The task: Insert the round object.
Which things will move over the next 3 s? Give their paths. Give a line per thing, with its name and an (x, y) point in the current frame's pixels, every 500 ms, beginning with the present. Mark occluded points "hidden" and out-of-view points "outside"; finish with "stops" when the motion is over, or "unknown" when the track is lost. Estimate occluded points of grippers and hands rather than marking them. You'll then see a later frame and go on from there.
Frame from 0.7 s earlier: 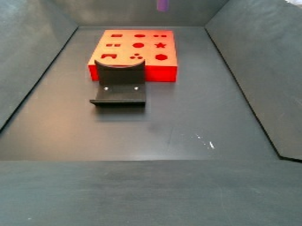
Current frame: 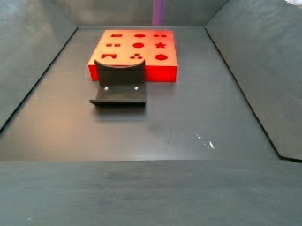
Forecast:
purple cylinder: (159, 12) (151, 18) (146, 21) (141, 23) (138, 25) (138, 28) (137, 30)

